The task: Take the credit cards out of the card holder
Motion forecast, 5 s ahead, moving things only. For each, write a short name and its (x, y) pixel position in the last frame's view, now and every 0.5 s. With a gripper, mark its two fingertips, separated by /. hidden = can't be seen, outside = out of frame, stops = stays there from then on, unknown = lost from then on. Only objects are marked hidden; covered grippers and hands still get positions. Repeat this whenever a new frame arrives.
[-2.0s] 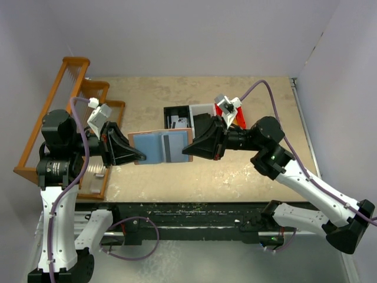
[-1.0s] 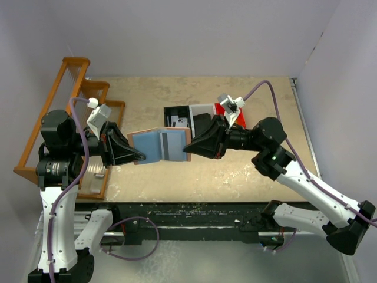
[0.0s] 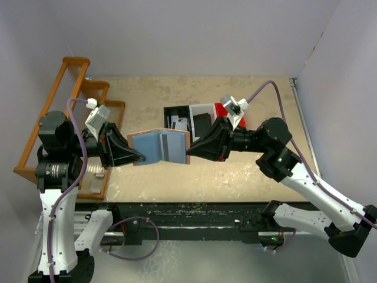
brown card holder with blue sleeves: (159, 147) (160, 146) (159, 145) (159, 145) (158, 144) (158, 146) (154, 142) (147, 144) (143, 143) (146, 144) (152, 151)
silver credit card: (170, 147) (170, 146) (169, 145) (169, 144) (169, 144) (168, 146) (160, 143) (150, 148) (149, 147) (145, 148) (145, 152)
robot's left gripper: (145, 157)/(145, 157) (145, 157)/(145, 157) (145, 157)/(145, 157) (145, 156)/(144, 157) (145, 157)/(144, 157) (144, 157)/(144, 157) (145, 151)/(145, 154) (146, 148)/(146, 160) (146, 150)/(146, 165) (147, 152)/(146, 165) (146, 156)/(146, 159)
robot's right gripper: (186, 150)/(186, 149) (182, 147)/(182, 147) (185, 152)/(184, 150) (183, 149)/(183, 149) (182, 144)/(182, 143) (179, 149)/(178, 143) (163, 144)/(163, 144) (158, 146)/(158, 146) (158, 143)/(158, 143) (161, 143)/(161, 143) (169, 159)/(169, 159)

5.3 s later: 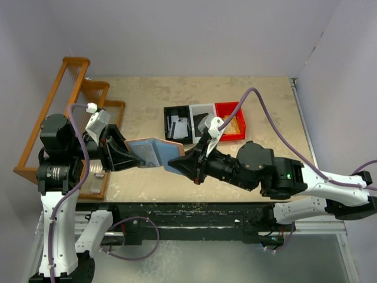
brown card holder with blue sleeves: (155, 154) (156, 148) (155, 138) (155, 133) (157, 138) (157, 139) (157, 141) (157, 143) stops
silver credit card: (145, 155) (146, 152) (145, 143) (144, 137) (146, 143) (146, 144) (147, 146) (150, 148) (153, 148) stops
robot's left gripper: (146, 157)/(145, 162) (146, 158)/(146, 159) (146, 144)/(146, 145) (147, 143)/(148, 143) (149, 148)/(149, 148) (149, 149)/(149, 150) (149, 150)/(149, 151) (148, 153)/(148, 154) stops
robot's right gripper: (168, 159)/(168, 159) (169, 149)/(173, 145) (178, 131)/(191, 125) (151, 150)/(156, 142) (160, 143)/(163, 138) (156, 147)/(158, 143) (153, 146)/(153, 146) (156, 148)/(156, 148) (160, 148)/(160, 148) (158, 149)/(158, 147) (161, 146)/(161, 146)

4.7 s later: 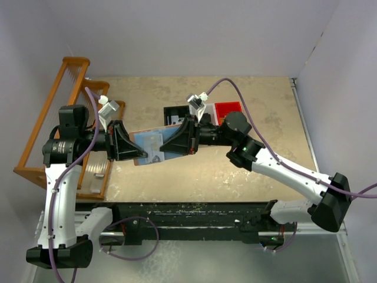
brown card holder with blue sleeves: (159, 144) (158, 144) (158, 144) (156, 144) (150, 148) (157, 159) (162, 164) (164, 168) (166, 173) stops
silver credit card: (154, 149) (155, 148) (170, 142) (194, 126) (189, 127) (177, 122) (178, 128) stops
robot's left gripper: (148, 154)/(147, 154) (147, 154)/(147, 154) (147, 154)/(147, 154) (146, 150)/(147, 151) (141, 154)/(142, 154) (147, 162)/(147, 162) (153, 165)/(153, 166) (160, 158)/(162, 177) (124, 120)/(140, 132) (123, 139)/(141, 147) (117, 150)/(136, 154)
robot's right gripper: (160, 147)/(160, 146) (161, 145)/(161, 145) (175, 139)/(175, 139) (204, 124)/(204, 124) (195, 124)/(195, 124) (177, 119)/(177, 119) (175, 113)/(190, 113) (212, 113)/(231, 116) (272, 126)/(289, 140) (284, 135)/(300, 151) (272, 141)/(293, 150)

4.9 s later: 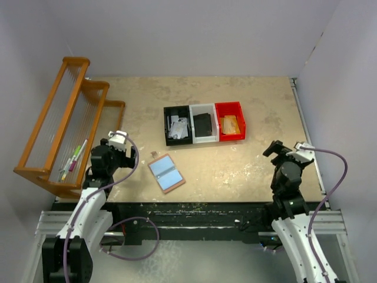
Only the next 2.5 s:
robot's left gripper: (117, 149)/(136, 153) (111, 149)/(131, 151) (104, 150)/(125, 149) (108, 154)/(128, 154) (112, 155)/(132, 156) (112, 155)/(132, 156)
robot's right gripper: (274, 140)/(294, 151) (263, 143)/(285, 147) (259, 147)/(280, 149) stops

